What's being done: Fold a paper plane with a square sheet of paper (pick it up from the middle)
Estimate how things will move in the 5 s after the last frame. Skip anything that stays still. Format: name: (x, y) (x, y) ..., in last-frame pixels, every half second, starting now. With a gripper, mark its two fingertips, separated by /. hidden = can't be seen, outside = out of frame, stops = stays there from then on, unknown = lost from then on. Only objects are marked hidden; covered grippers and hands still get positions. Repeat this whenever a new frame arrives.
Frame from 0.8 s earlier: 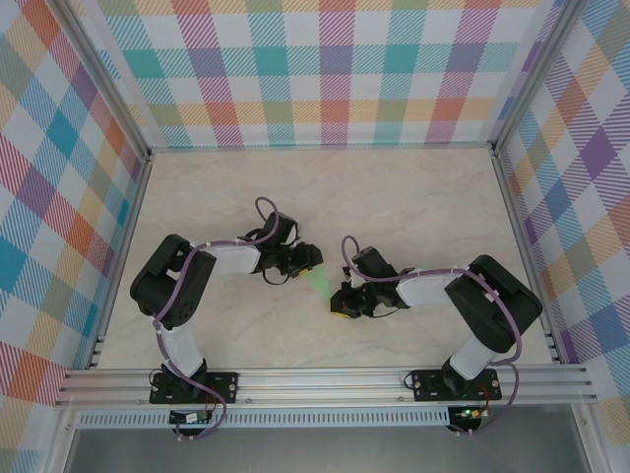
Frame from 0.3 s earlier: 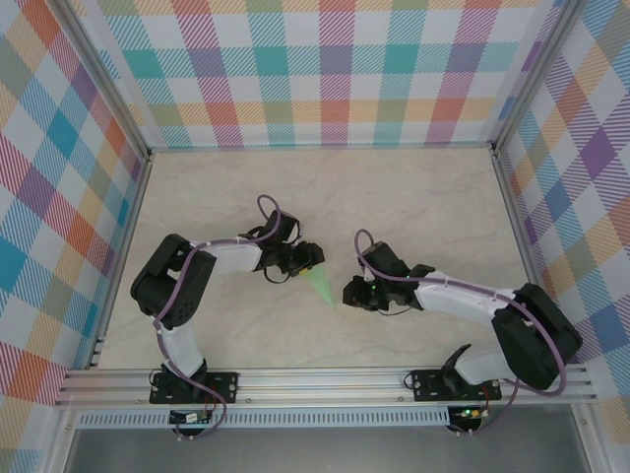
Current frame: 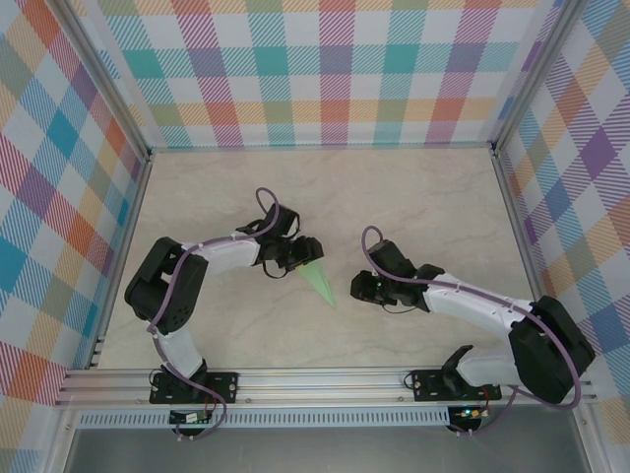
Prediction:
green paper plane: (309, 270) (309, 270) (309, 270) (309, 270) (309, 270) (309, 270) (309, 270) (309, 272) (315, 262) (326, 245) (328, 248)
robot's left gripper: (306, 262)/(320, 256) (291, 259)/(315, 251) (292, 269)/(316, 265) (282, 273)/(299, 270) (279, 280)/(292, 278) (280, 279)/(293, 277) (278, 281)/(291, 278) (279, 279)/(292, 277) (271, 265)/(285, 260) (262, 269)/(277, 264) (258, 271)/(273, 265)
robot's right gripper: (354, 290)/(361, 292) (351, 286)/(361, 289) (343, 281)/(354, 284) (325, 278)/(337, 282) (313, 275)/(329, 279) (309, 277)/(323, 280) (306, 281)/(317, 282) (308, 286)/(315, 286) (319, 272)/(320, 272) (330, 259)/(331, 258) (331, 262)/(335, 262)

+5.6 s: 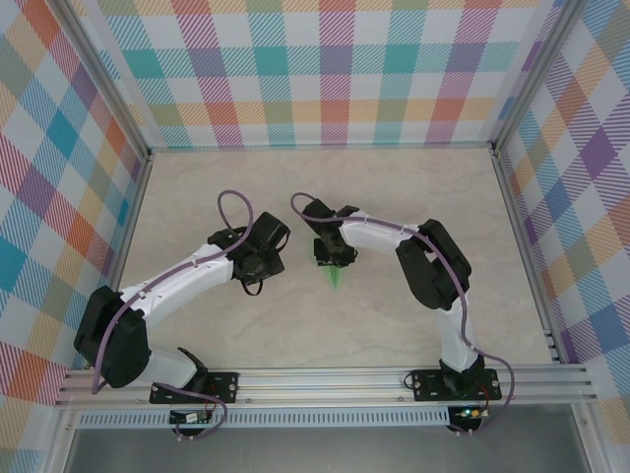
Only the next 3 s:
robot's left gripper: (258, 272)/(273, 265) (257, 272)/(272, 265) (256, 269)/(272, 263) (227, 254)/(259, 243) (171, 249)/(206, 234) (187, 242)/(221, 234) (191, 240)/(224, 234)
robot's right gripper: (327, 262)/(337, 262) (325, 261)/(338, 262) (324, 254)/(342, 254) (379, 210)/(414, 215) (425, 236)/(460, 241) (416, 233)/(449, 233) (415, 228)/(447, 227)

